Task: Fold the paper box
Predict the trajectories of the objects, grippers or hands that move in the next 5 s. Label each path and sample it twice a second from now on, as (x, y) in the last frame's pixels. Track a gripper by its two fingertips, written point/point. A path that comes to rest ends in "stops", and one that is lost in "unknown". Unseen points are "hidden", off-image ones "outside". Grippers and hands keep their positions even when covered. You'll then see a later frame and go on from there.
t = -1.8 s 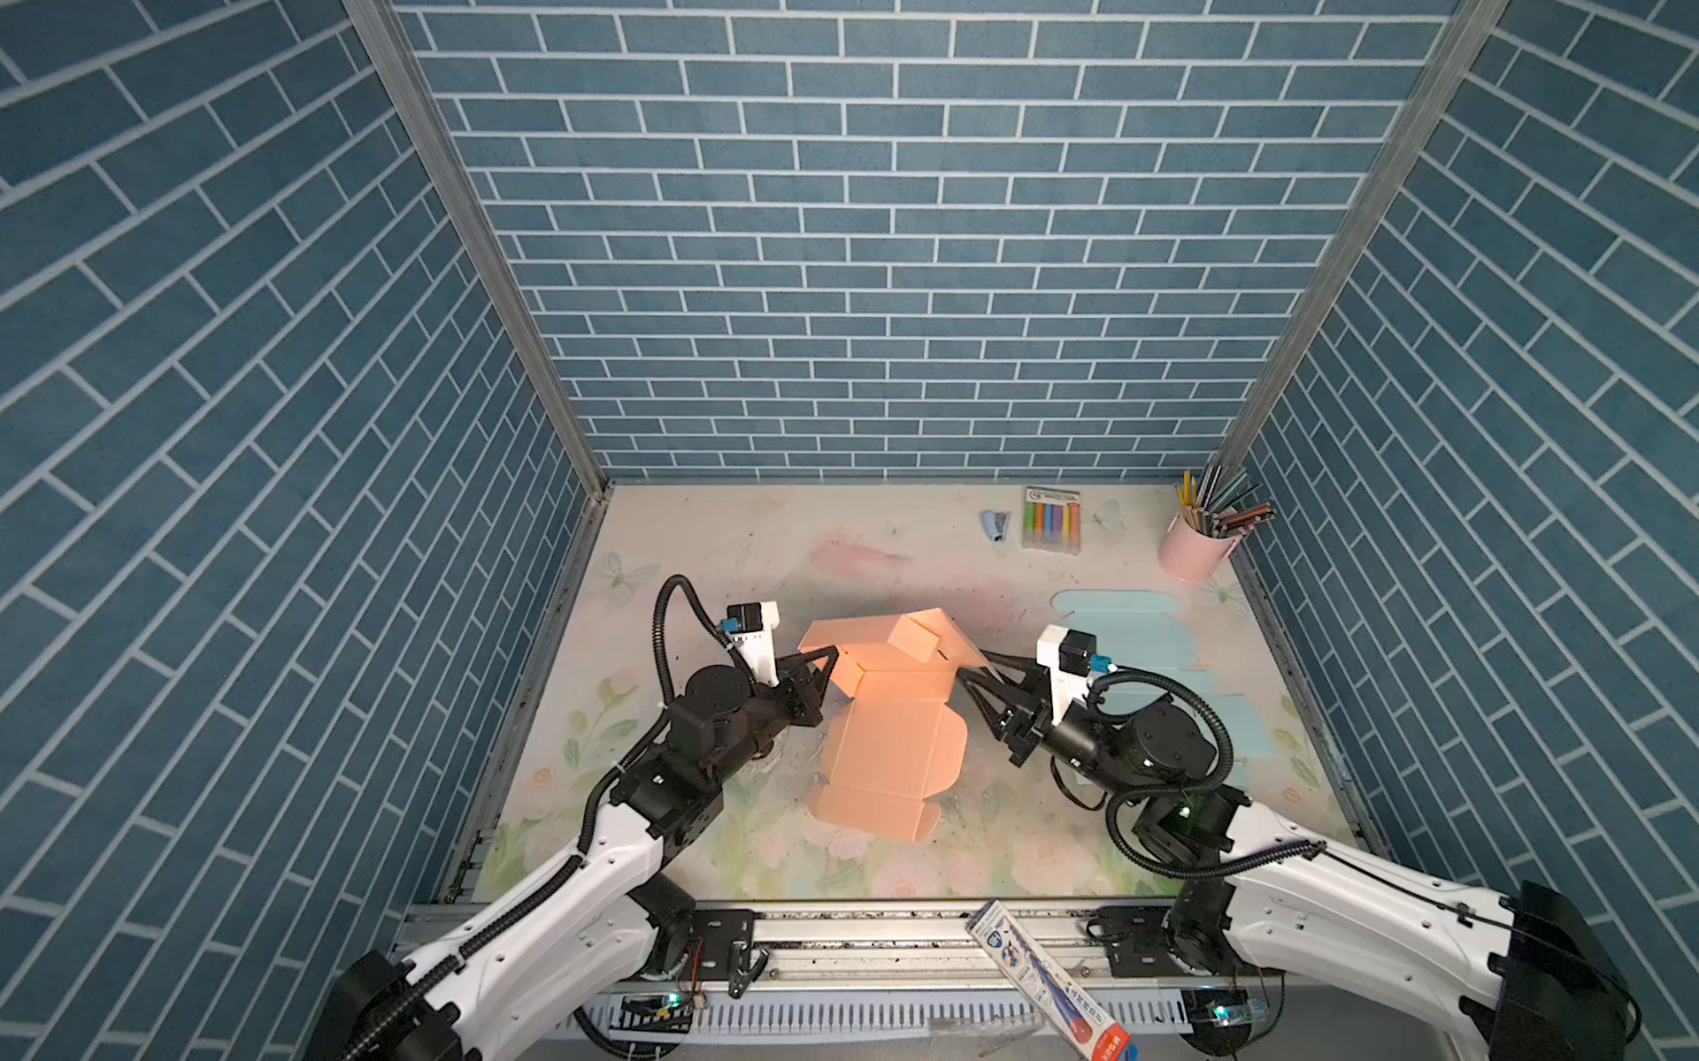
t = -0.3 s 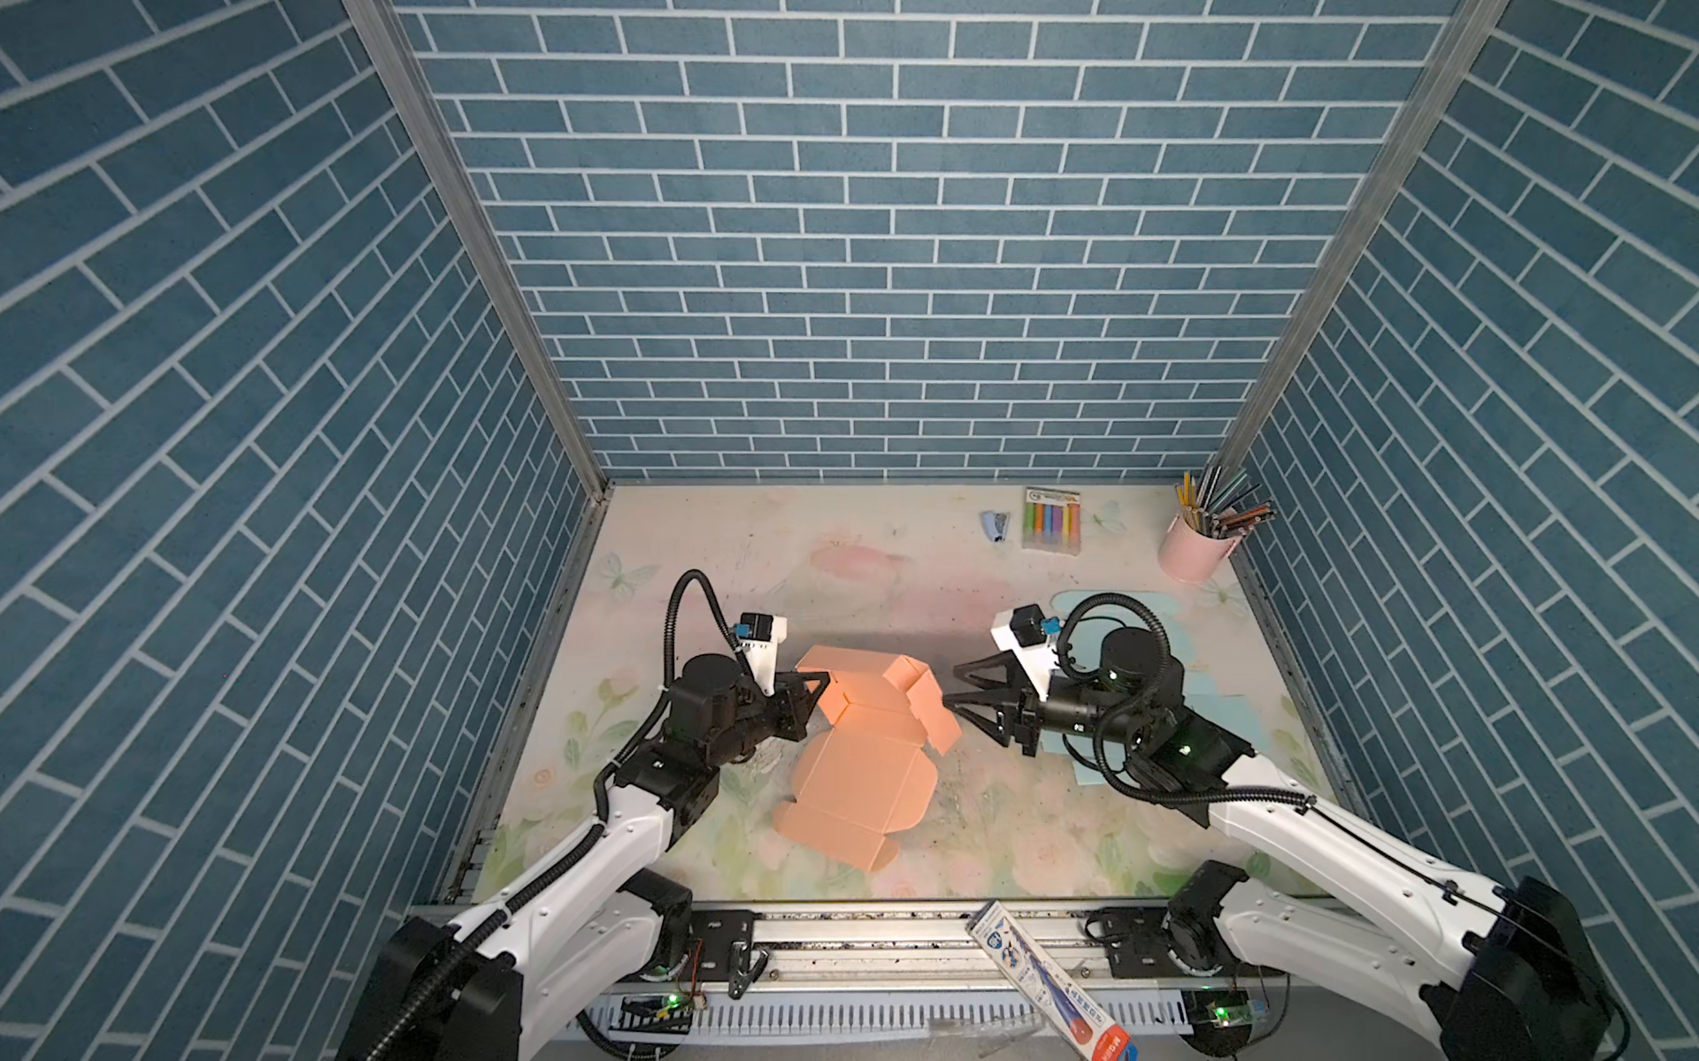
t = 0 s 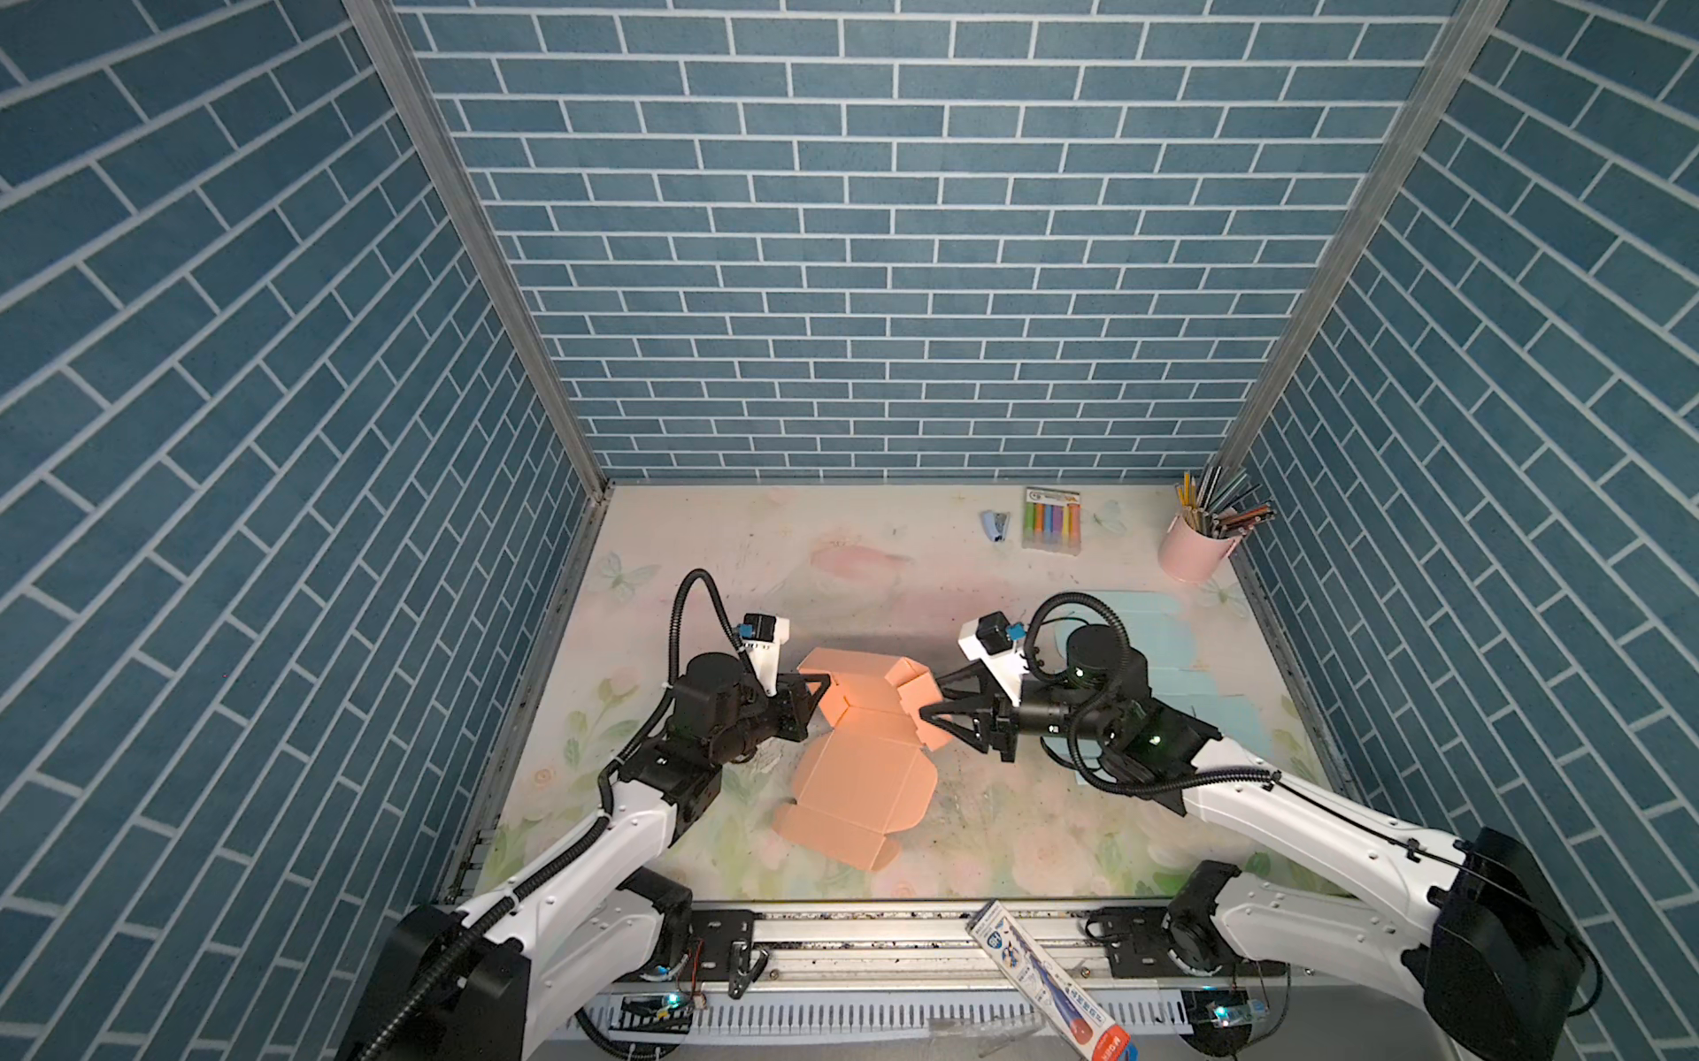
salmon paper box: (868, 751) (849, 743) (847, 737) (858, 741) (869, 742) (877, 740) (884, 737) (884, 775) stops
robot's left gripper: (826, 679)/(828, 679) (804, 679)/(806, 679) (797, 687)/(800, 687) (812, 692)/(814, 692) (826, 697)/(828, 696) (835, 690)/(837, 690) (833, 666)/(836, 667) (863, 687)/(866, 688) (870, 702)/(872, 704) (870, 696)/(878, 703) (868, 698)/(886, 712)
robot's right gripper: (920, 710)/(928, 687) (887, 697)/(902, 680) (878, 685)/(895, 673) (903, 667)/(915, 660) (923, 651)/(927, 649) (914, 655)/(935, 645) (908, 695)/(956, 664) (901, 664)/(935, 641) (885, 725)/(911, 705) (896, 722)/(923, 705) (904, 717)/(931, 701)

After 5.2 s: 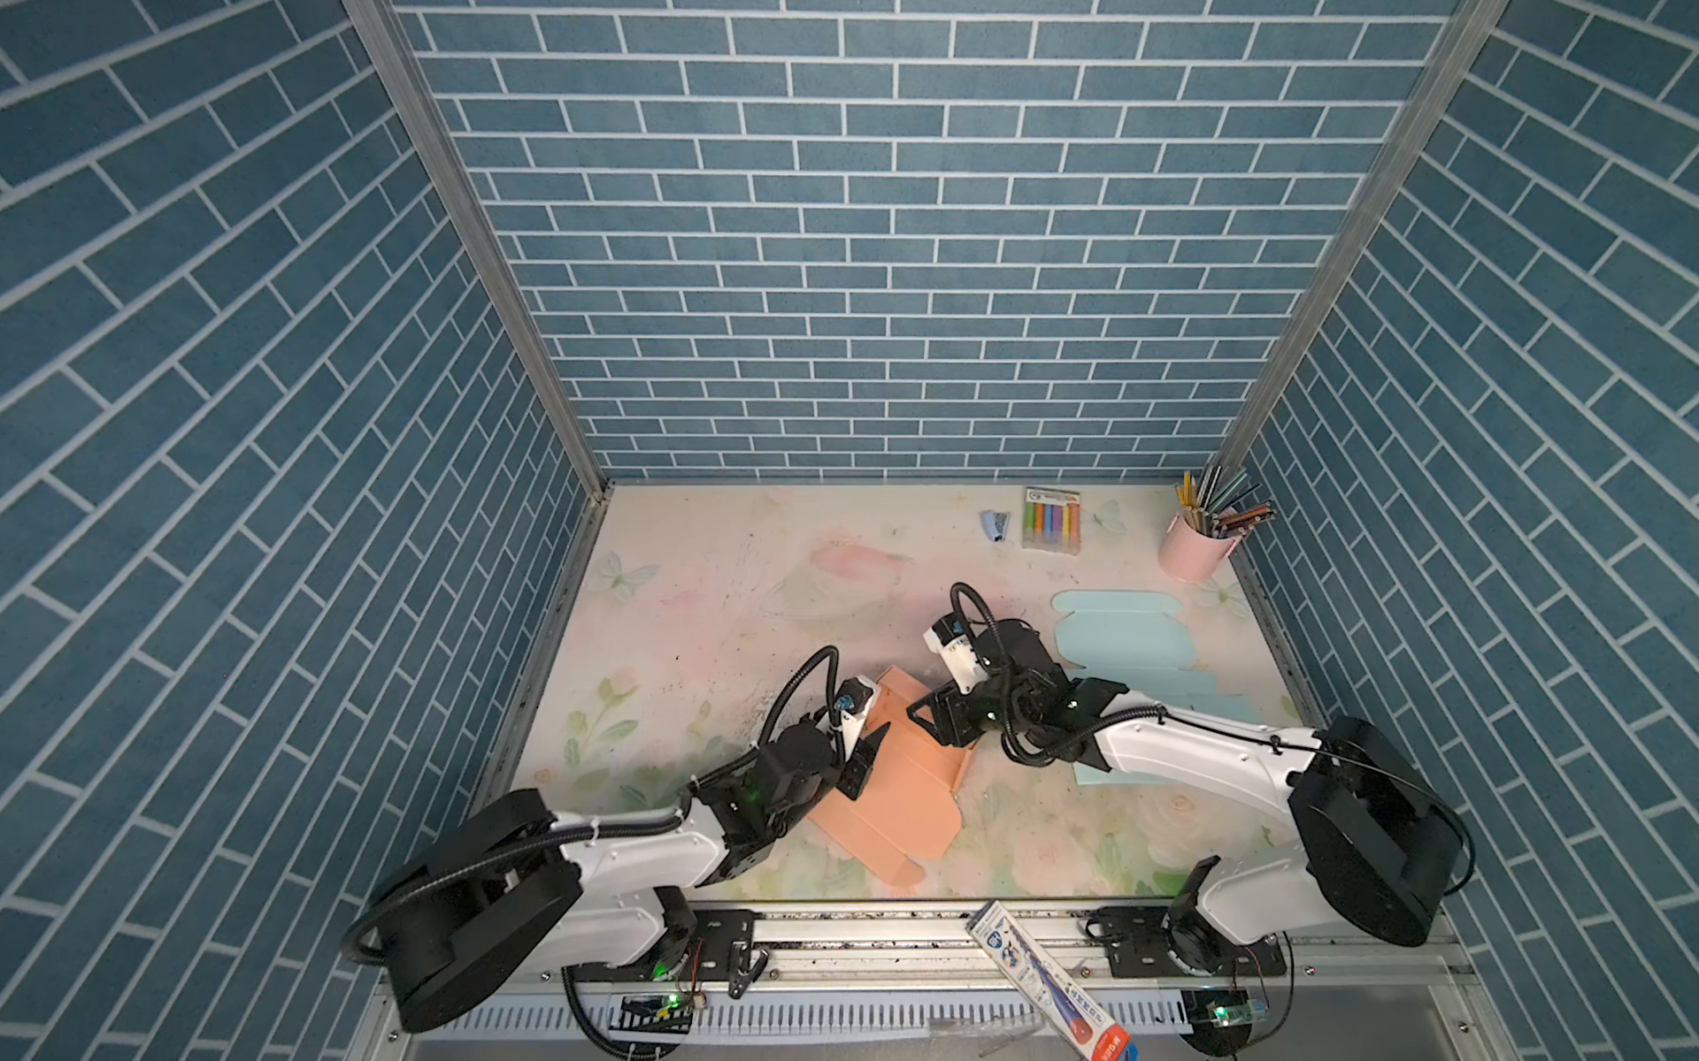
salmon paper box: (892, 777) (911, 747) (918, 737) (918, 739) (896, 707) (893, 689) (905, 712) (902, 728) (895, 730) (891, 724) (889, 714)
robot's left gripper: (863, 709)/(887, 727) (819, 720)/(858, 725) (803, 769)/(853, 759) (854, 762)/(864, 759) (842, 716)/(843, 716) (871, 664)/(871, 665) (877, 689)/(877, 689) (883, 708)/(883, 708) (874, 704)/(874, 704) (867, 696)/(871, 700) (788, 694)/(842, 717)
robot's right gripper: (912, 709)/(937, 695) (941, 690)/(961, 685) (954, 690)/(970, 688) (953, 692)/(971, 690) (973, 695)/(1006, 682) (987, 676)/(1014, 638) (942, 662)/(947, 611) (923, 681)/(924, 642) (928, 664)/(929, 650) (926, 668)/(926, 667) (940, 660)/(941, 659)

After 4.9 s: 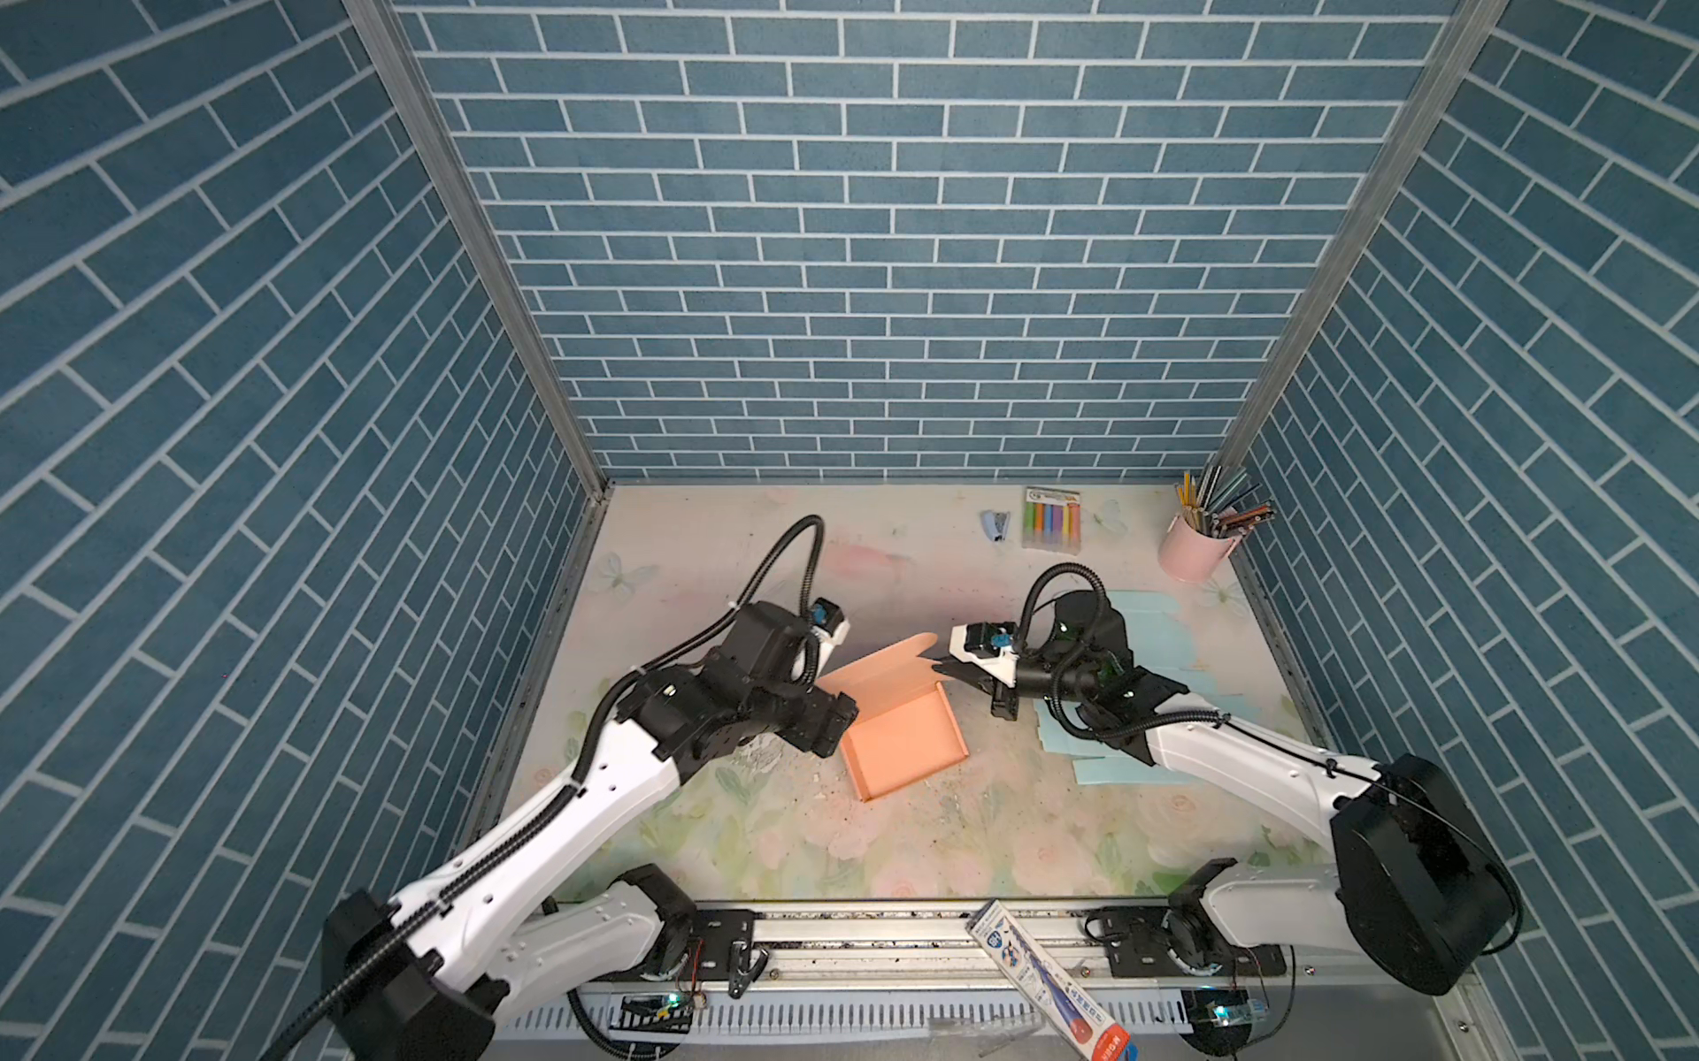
salmon paper box: (889, 716) (889, 706) (896, 702) (904, 697) (907, 693) (903, 684) (895, 674) stops
robot's left gripper: (801, 685)/(854, 715) (796, 701)/(844, 707) (822, 689)/(851, 697) (823, 694)/(842, 698) (830, 705)/(837, 707) (837, 692)/(837, 692) (832, 669)/(832, 669) (841, 656)/(841, 656) (843, 665)/(843, 665) (841, 665)/(841, 665) (837, 650)/(837, 650)
robot's right gripper: (936, 664)/(937, 662) (943, 658)/(943, 657) (947, 652)/(947, 650) (949, 648)/(950, 647) (952, 644)/(953, 643) (954, 634)/(954, 633) (921, 651)/(929, 639) (941, 640)/(959, 621) (960, 635)/(970, 625) (950, 639)/(953, 636) (940, 635)/(946, 628)

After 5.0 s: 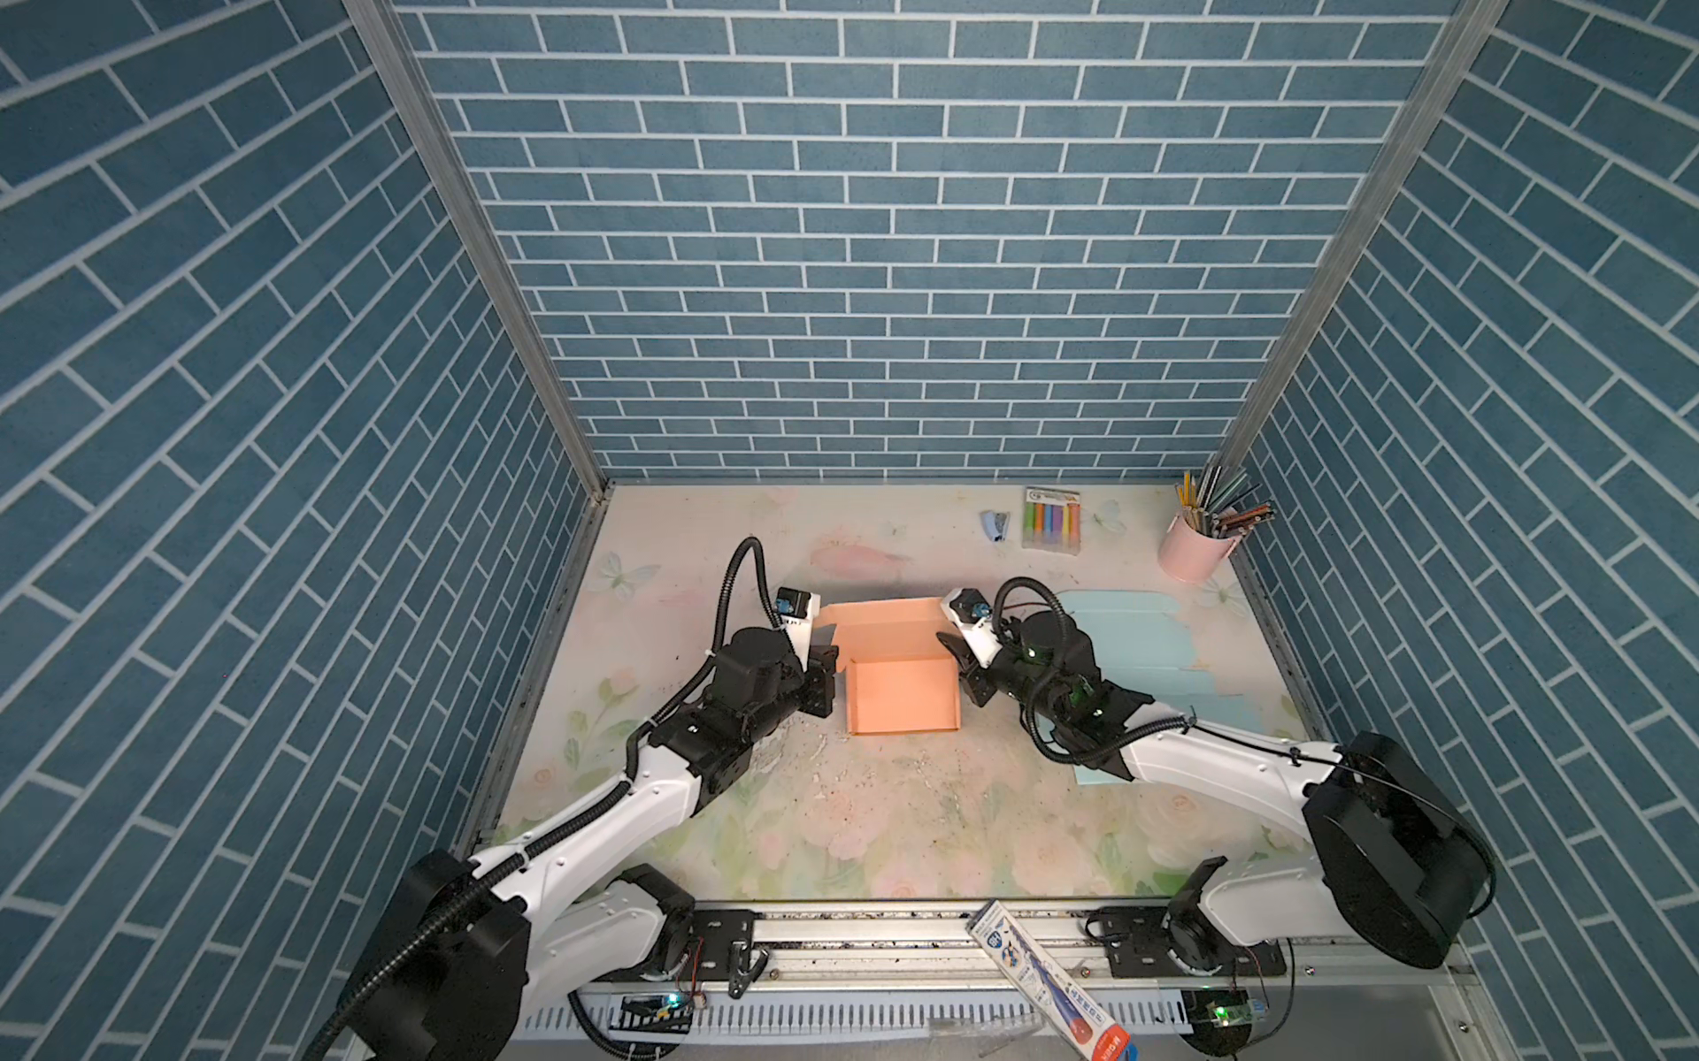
robot's left gripper: (837, 650)/(837, 650) (841, 653)/(841, 653) (840, 656)/(840, 656) (840, 652)/(840, 652) (833, 635)/(833, 635) (832, 638)/(832, 638) (838, 658)/(838, 658) (841, 672)/(841, 672) (843, 682)/(843, 682) (851, 689)/(851, 689) (858, 684)/(858, 684)
robot's right gripper: (940, 635)/(946, 628) (955, 636)/(965, 628) (956, 636)/(963, 630) (948, 629)/(949, 628) (920, 610)/(921, 609) (910, 616)/(916, 612) (908, 618)/(915, 613) (913, 638)/(920, 634) (921, 657)/(928, 652) (925, 678)/(941, 666) (945, 700)/(972, 680)

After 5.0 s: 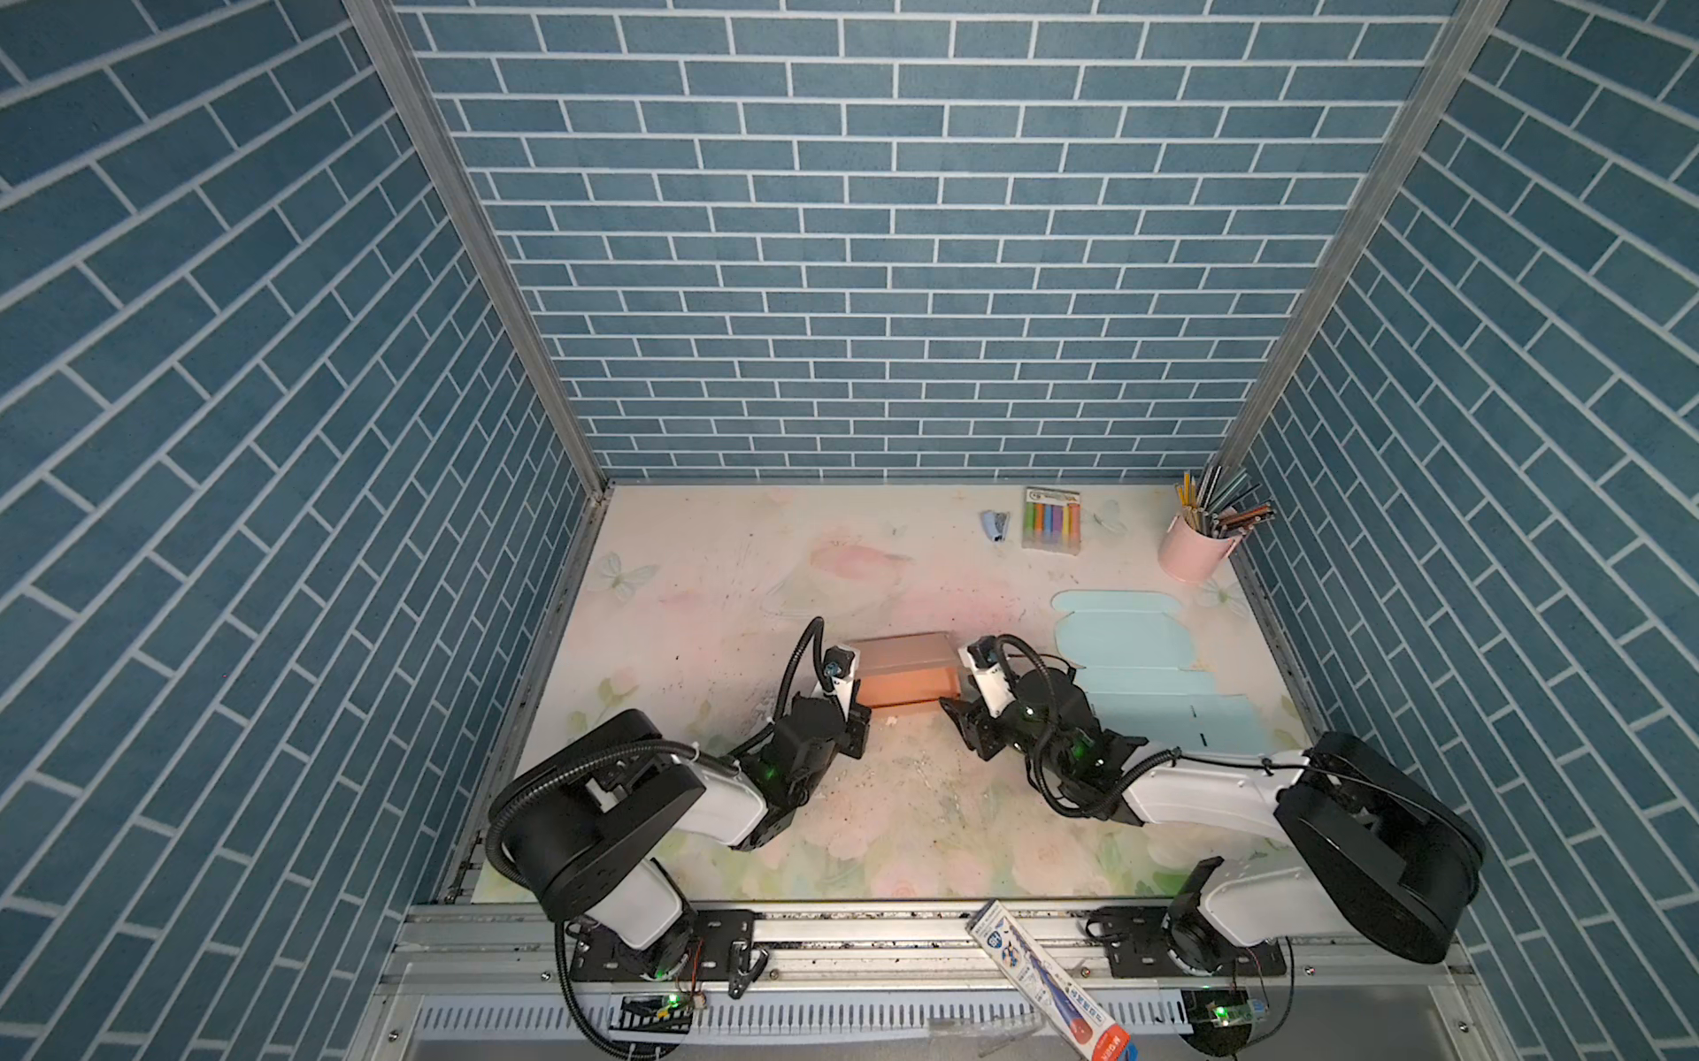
robot's left gripper: (858, 684)/(858, 684) (860, 683)/(860, 683) (865, 682)/(865, 682) (863, 693)/(873, 697) (837, 706)/(884, 728) (815, 687)/(865, 701) (845, 683)/(878, 690) (858, 684)/(876, 688) (865, 702)/(884, 707) (851, 691)/(883, 699) (859, 720)/(893, 727)
robot's right gripper: (945, 699)/(972, 680) (941, 700)/(964, 675) (918, 611)/(947, 596) (915, 659)/(942, 646) (915, 666)/(940, 654) (919, 682)/(943, 670) (921, 679)/(945, 668) (955, 681)/(979, 678) (971, 684)/(996, 681) (970, 665)/(994, 659) (962, 696)/(987, 689)

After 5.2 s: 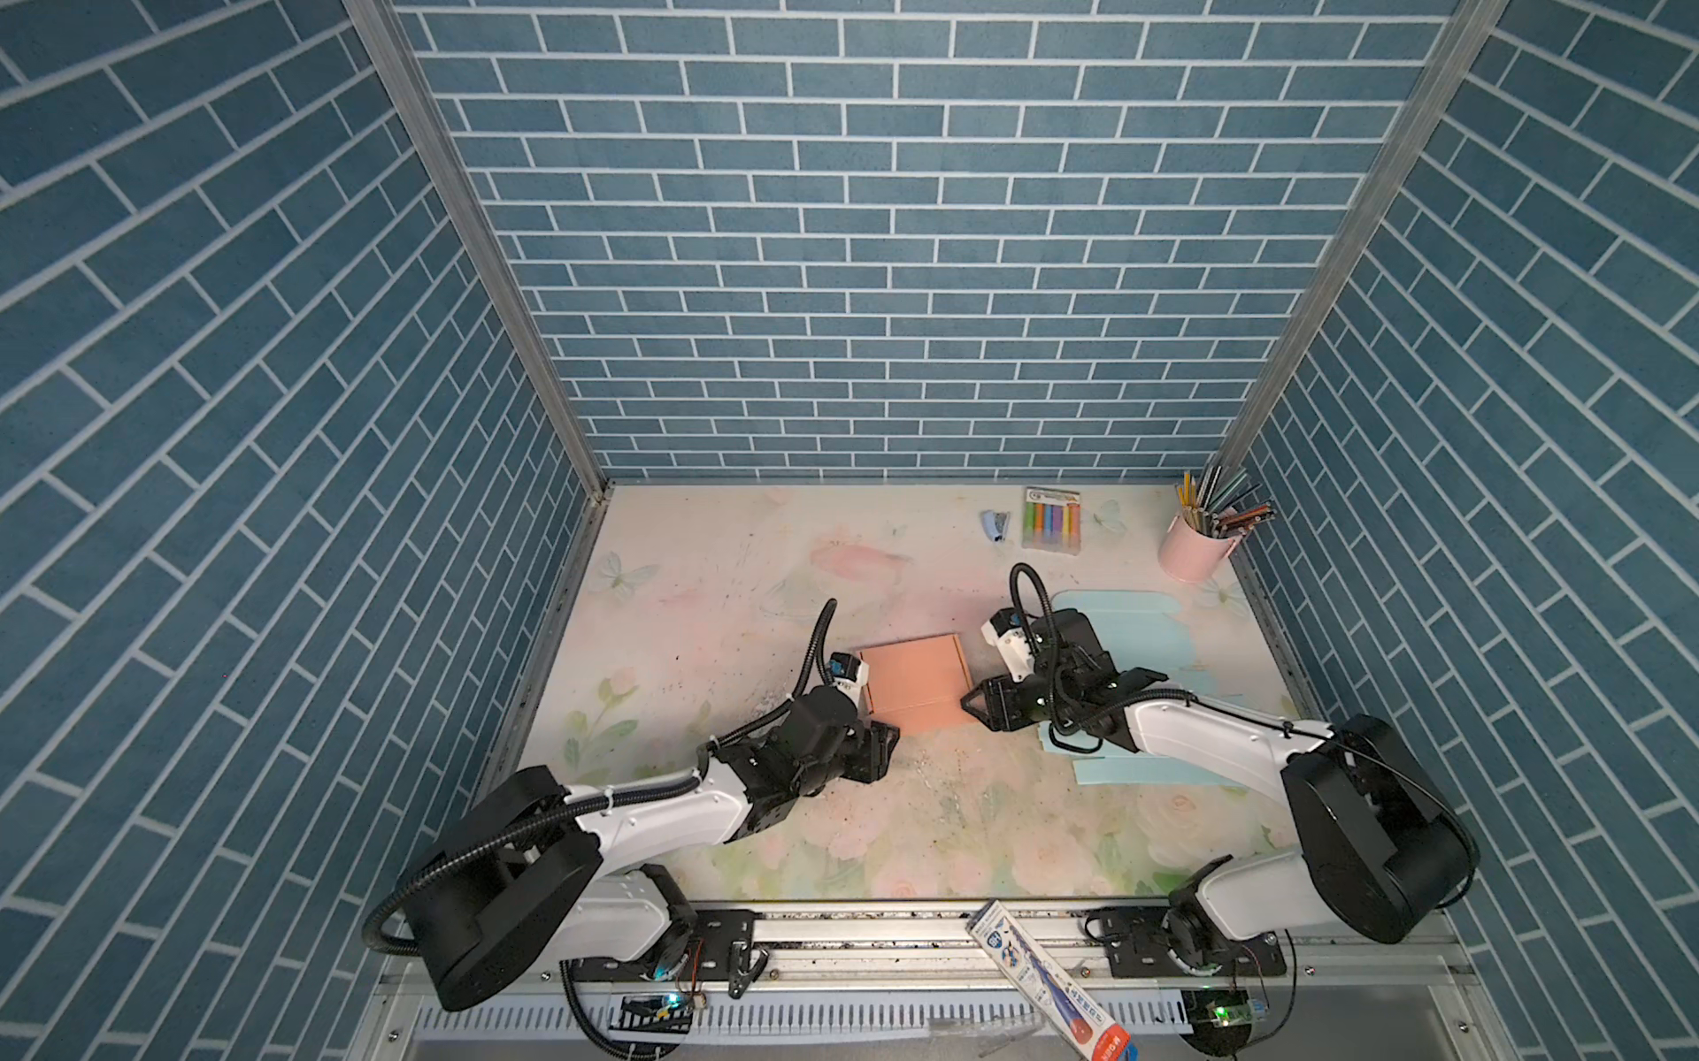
robot's right gripper: (962, 704)/(987, 697) (954, 712)/(977, 705) (953, 719)/(976, 713) (951, 719)/(974, 713) (949, 721)/(972, 714) (942, 732)/(965, 723) stops

